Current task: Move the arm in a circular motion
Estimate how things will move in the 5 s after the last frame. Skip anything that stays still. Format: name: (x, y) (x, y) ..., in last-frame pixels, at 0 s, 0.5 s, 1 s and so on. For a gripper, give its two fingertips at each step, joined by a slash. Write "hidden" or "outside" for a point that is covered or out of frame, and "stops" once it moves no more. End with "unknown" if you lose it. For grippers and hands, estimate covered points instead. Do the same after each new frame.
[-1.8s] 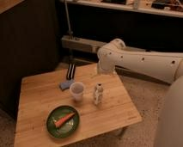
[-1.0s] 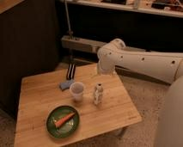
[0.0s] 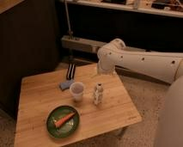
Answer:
robot's right gripper: (92, 76)/(111, 74) (92, 76)/(111, 74) (92, 76)/(111, 74) (93, 75)/(112, 73) (104, 64)/(122, 63) (111, 61)/(130, 62) (112, 71)/(133, 73) (110, 87)/(133, 90) (97, 105)/(121, 104) (75, 101)/(97, 94) (58, 90)/(78, 80)

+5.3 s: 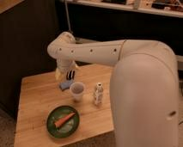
robot's right gripper: (58, 80)/(76, 71) (70, 66)/(87, 60) (91, 61)/(108, 59) (108, 64)/(125, 64) (114, 78)/(133, 78) (104, 93)/(125, 91) (91, 108)/(113, 98) (71, 102)/(91, 91) (56, 86)/(74, 75) (57, 70)/(74, 61) (74, 60)/(90, 55)

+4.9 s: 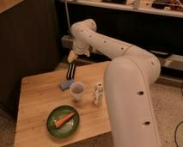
robot's right gripper: (70, 61)/(86, 55) (90, 60)/(106, 57) (107, 66)/(124, 66) (119, 79)/(138, 79) (113, 93)/(134, 91) (88, 101)/(108, 90) (65, 99)/(83, 83) (54, 90)/(72, 74) (67, 75)/(84, 64) (76, 70)/(93, 62) (85, 69)/(102, 64)

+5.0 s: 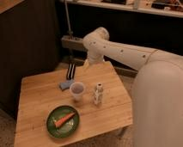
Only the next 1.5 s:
robot's right gripper: (85, 69)/(102, 64) (105, 71)/(122, 70) (116, 79)/(135, 81) (113, 93)/(135, 93)

